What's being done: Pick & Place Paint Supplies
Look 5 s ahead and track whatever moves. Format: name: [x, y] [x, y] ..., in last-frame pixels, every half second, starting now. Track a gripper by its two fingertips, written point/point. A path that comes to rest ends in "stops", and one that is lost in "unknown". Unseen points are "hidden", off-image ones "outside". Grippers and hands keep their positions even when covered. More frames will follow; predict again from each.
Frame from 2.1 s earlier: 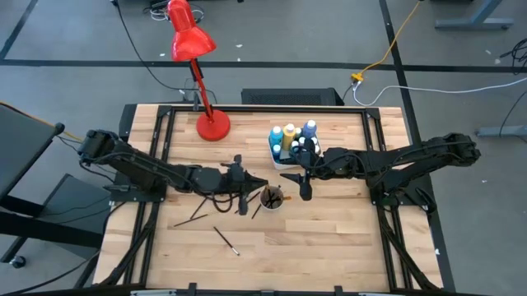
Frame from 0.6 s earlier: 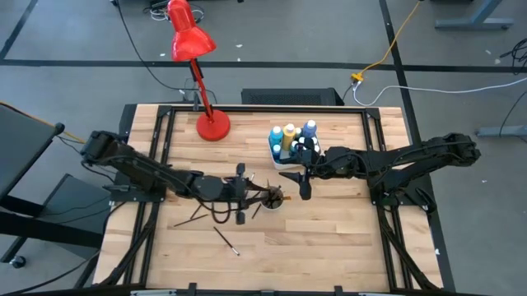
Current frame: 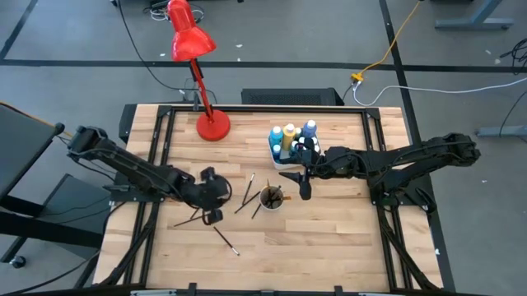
short black paintbrush: [200, 206] [200, 206] [201, 207] [202, 207] [202, 206] [203, 206] hidden hidden [276, 197] hidden hidden
robot's left gripper: [230, 193]/[231, 199] [215, 184]/[218, 188] [213, 185]/[216, 189] [222, 191]/[224, 196] [220, 191]/[222, 196] [221, 194]/[222, 196] [231, 192]/[231, 192] [261, 172]/[261, 172] [282, 192]/[282, 192] [294, 193]/[294, 193] [287, 188]/[288, 190]

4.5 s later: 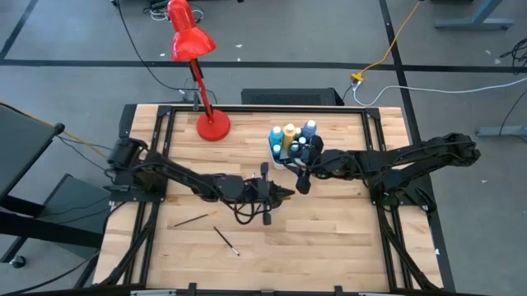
robot's left gripper: [294, 193]/[294, 193] [287, 188]/[288, 190] [282, 185]/[282, 188] [242, 170]/[242, 173] [231, 184]/[231, 187] [227, 189]/[228, 191] [233, 190]/[234, 194] [233, 190]/[234, 196] [221, 204]/[222, 210] [215, 210]/[216, 215] [211, 210]/[212, 216]
robot's right gripper: [284, 166]/[288, 156] [286, 167]/[289, 157] [285, 167]/[289, 157] [285, 167]/[289, 157] [284, 166]/[288, 156] [284, 166]/[287, 155] [283, 165]/[287, 155] [283, 165]/[287, 155] [282, 164]/[286, 153] [279, 161]/[282, 150] [278, 158]/[282, 146]

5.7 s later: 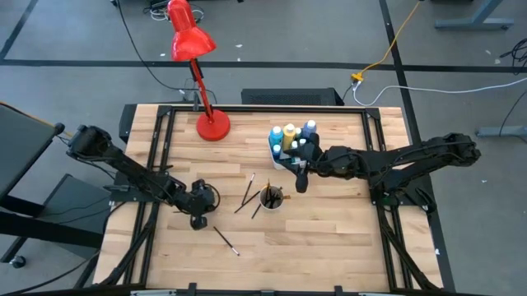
long paintbrush with tan tip: [195, 213] [197, 211] hidden hidden hidden [203, 208] [205, 207] [208, 205] stops
robot's left gripper: [213, 207]/[213, 207] [223, 203]/[223, 203] [230, 202]/[230, 203] [224, 202]/[225, 209] [228, 207]/[228, 214] [221, 212]/[221, 218] [220, 213]/[218, 219] [221, 217]/[219, 222] [220, 216]/[219, 220] [235, 217]/[234, 221] [243, 239]/[239, 246]

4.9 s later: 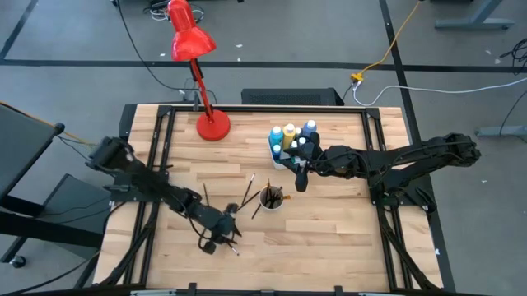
black paintbrush with white tip: [226, 241] hidden [227, 241] [231, 233] [237, 213] hidden hidden hidden [272, 196] stops
robot's left gripper: [241, 236]/[237, 243] [242, 254]/[238, 260] [238, 255]/[236, 259] [248, 245]/[247, 246] [253, 209]/[253, 209] [281, 197]/[281, 198] [291, 196]/[292, 197] [289, 192]/[290, 196] [271, 177]/[274, 180] [248, 169]/[251, 172] [236, 134]/[239, 137]

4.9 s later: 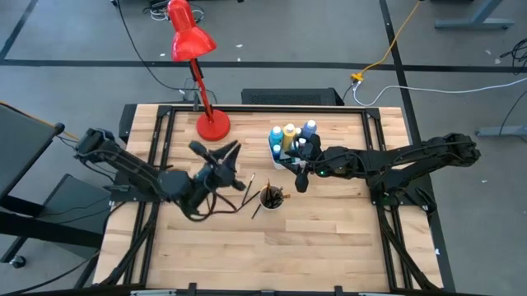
long paintbrush with tan tip: [208, 203] [208, 203] [208, 203] hidden hidden hidden hidden [236, 219] [236, 219] [238, 220] [248, 224]
robot's left gripper: [237, 142]/[240, 145] [254, 162]/[253, 166] [227, 187]/[226, 190] [208, 201]/[206, 204] [211, 205]/[209, 208] [215, 211]/[214, 212] [233, 224]/[232, 225] [244, 222]/[243, 223] [248, 221]/[248, 222] [249, 220]/[249, 221] [253, 223]/[253, 223]
robot's right gripper: [281, 163]/[285, 153] [280, 162]/[284, 152] [280, 162]/[284, 152] [280, 162]/[284, 152] [280, 162]/[284, 152] [280, 162]/[284, 152] [280, 164]/[283, 154] [278, 197]/[278, 186] [280, 229]/[279, 220] [273, 235]/[273, 227] [277, 233]/[277, 225]

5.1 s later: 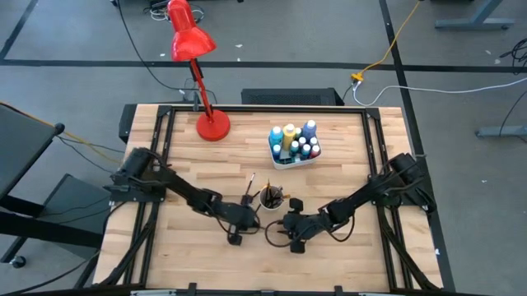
long paintbrush with tan tip: [249, 225] [263, 230] [267, 230] [267, 228] [267, 228] [267, 227] [264, 225] [265, 225] [264, 227] [265, 230] [265, 233]
thin dark paintbrush: [260, 205] [261, 204] [261, 204] [261, 204] [261, 204] [261, 204] [261, 203] [261, 202] [261, 202] [263, 195] [265, 188]
robot's left gripper: [258, 226]/[257, 227] [267, 230]/[267, 231] [268, 229]/[268, 229] [270, 228]/[270, 228] [270, 227]/[270, 228] [270, 227]/[270, 228] [271, 225]/[271, 227] [271, 224]/[271, 228] [271, 224]/[271, 228] [272, 223]/[272, 228] [264, 215]/[264, 220]
robot's right gripper: [278, 232]/[278, 225] [280, 235]/[281, 227] [286, 241]/[285, 233] [289, 236]/[289, 229] [288, 236]/[288, 228] [289, 234]/[289, 233] [293, 234]/[293, 234] [283, 235]/[284, 229] [278, 233]/[280, 226] [280, 228]/[280, 228] [280, 233]/[280, 233]

